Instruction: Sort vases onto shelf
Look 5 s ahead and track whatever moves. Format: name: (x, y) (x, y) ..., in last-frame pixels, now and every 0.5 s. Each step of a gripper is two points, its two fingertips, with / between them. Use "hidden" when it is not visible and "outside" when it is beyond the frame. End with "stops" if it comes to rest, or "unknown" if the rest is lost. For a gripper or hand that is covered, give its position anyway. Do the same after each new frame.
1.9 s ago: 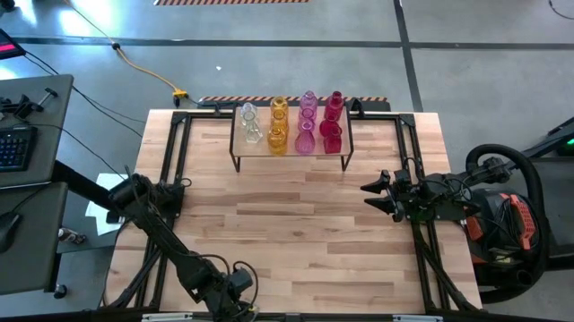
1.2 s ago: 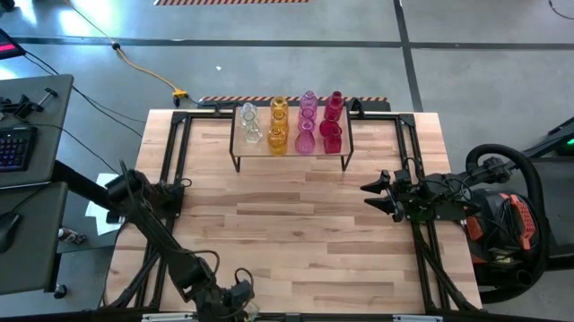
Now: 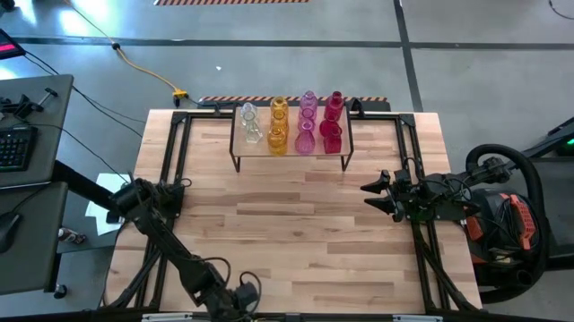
robot's left gripper: (246, 320)/outside (248, 314)/outside (237, 300)/(249, 320) (232, 282)/(243, 305) (237, 285)/(246, 309) (240, 288)/(248, 312) (240, 288)/(248, 313) (243, 286)/(249, 312) (240, 287)/(246, 312) (234, 288)/(241, 313) (232, 289)/(238, 313)

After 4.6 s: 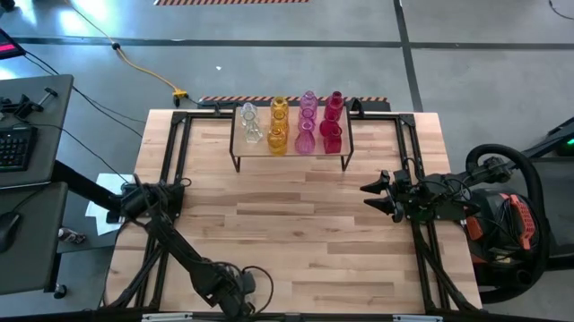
clear round glass vase: (244, 300) (244, 300) (244, 300) (232, 298) (214, 289) (202, 281) (192, 276) (185, 272) stops
robot's left gripper: (231, 290)/(239, 314) (232, 289)/(238, 313) (232, 293)/(237, 310) (228, 291)/(233, 309) (212, 288)/(214, 307) (188, 264)/(190, 284) (180, 260)/(181, 279) (181, 263)/(181, 282) stops

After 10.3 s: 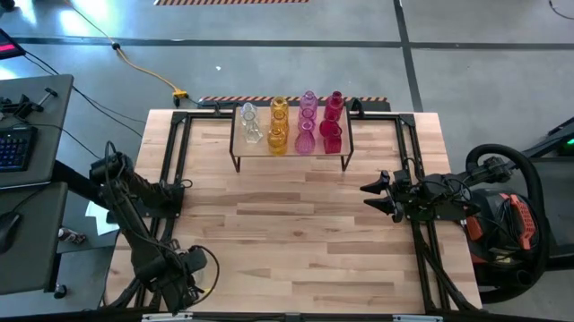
clear round glass vase: hidden (189, 260) (197, 238) (204, 216) (214, 196) (230, 179) (243, 163) (248, 154) (250, 149) (252, 144) (253, 142)
robot's left gripper: (184, 270)/(187, 279) (184, 263)/(187, 272) (190, 235)/(192, 244) (195, 208)/(197, 216) (207, 189)/(208, 198) (225, 171)/(225, 180) (237, 151)/(236, 160) (241, 144)/(240, 153) (244, 140)/(242, 149) (248, 135)/(246, 144) (248, 132)/(247, 142)

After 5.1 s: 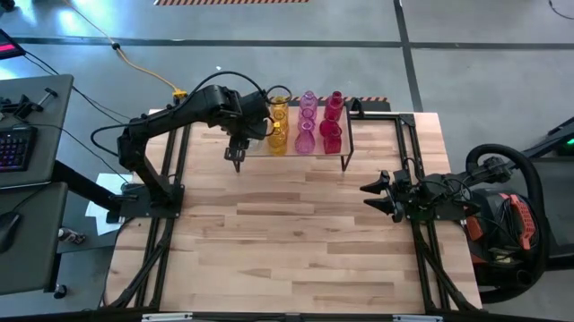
robot's left gripper: (248, 132)/(247, 142) (249, 130)/(247, 142) (249, 127)/(248, 139) (243, 124)/(243, 137) (227, 111)/(231, 123) (231, 100)/(234, 111) (231, 101)/(234, 112) (235, 101)/(236, 112) (239, 101)/(240, 111) stops

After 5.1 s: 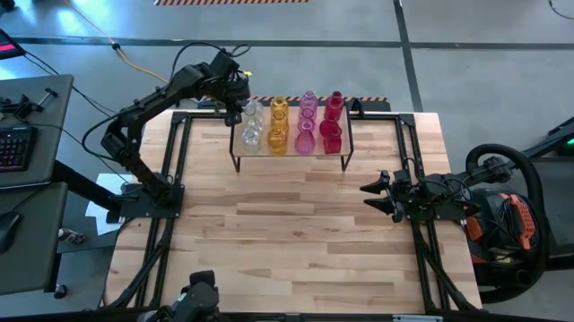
robot's left gripper: (242, 101)/(244, 111) (233, 95)/(237, 105) (219, 86)/(225, 96) (245, 79)/(251, 91) (281, 77)/(284, 86) (301, 82)/(302, 88) (265, 123)/(265, 123) (236, 145)/(236, 145) (235, 166)/(235, 166) (236, 172)/(236, 172) (235, 176)/(235, 176)

